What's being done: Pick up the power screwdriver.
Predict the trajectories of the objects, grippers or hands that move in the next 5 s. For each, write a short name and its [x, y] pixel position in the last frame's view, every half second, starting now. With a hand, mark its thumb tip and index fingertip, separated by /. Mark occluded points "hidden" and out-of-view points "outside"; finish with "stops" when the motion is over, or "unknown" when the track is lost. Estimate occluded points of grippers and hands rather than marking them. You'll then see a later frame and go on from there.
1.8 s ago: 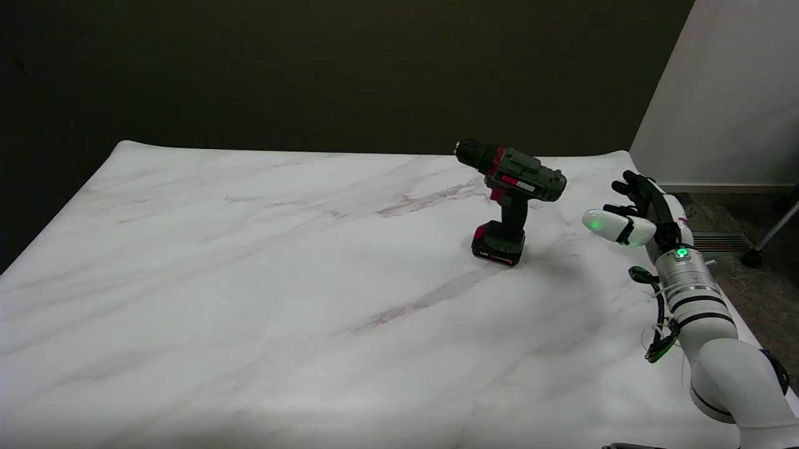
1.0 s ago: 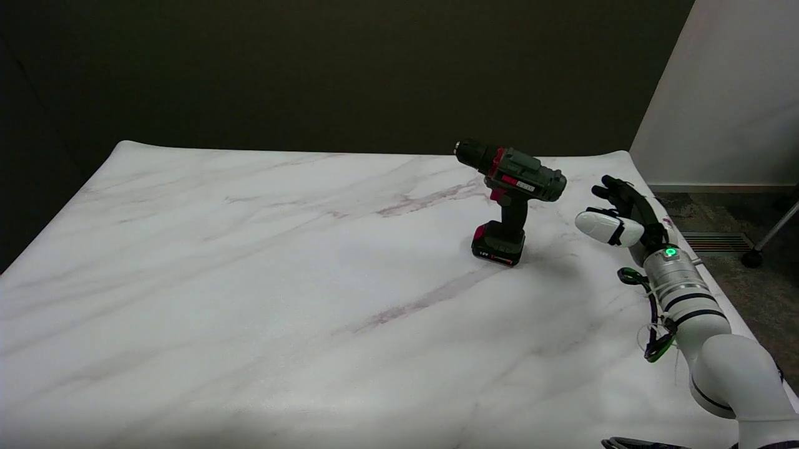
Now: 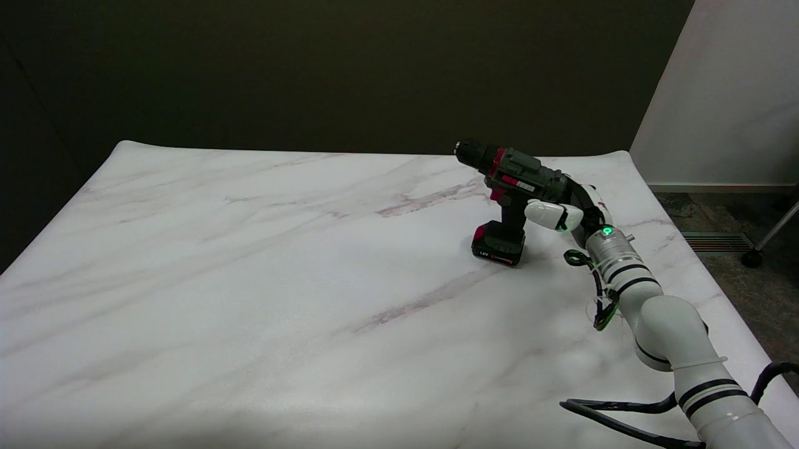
five-fingered robot hand: [527, 212]/[534, 178] [512, 213]/[523, 181] [497, 213]/[512, 183] [490, 217]/[507, 186] [489, 217]/[506, 187] [487, 217]/[503, 187] [483, 216]/[499, 187] [478, 215]/[496, 187] [475, 212]/[494, 187] [475, 205]/[492, 187] [474, 198]/[491, 187]

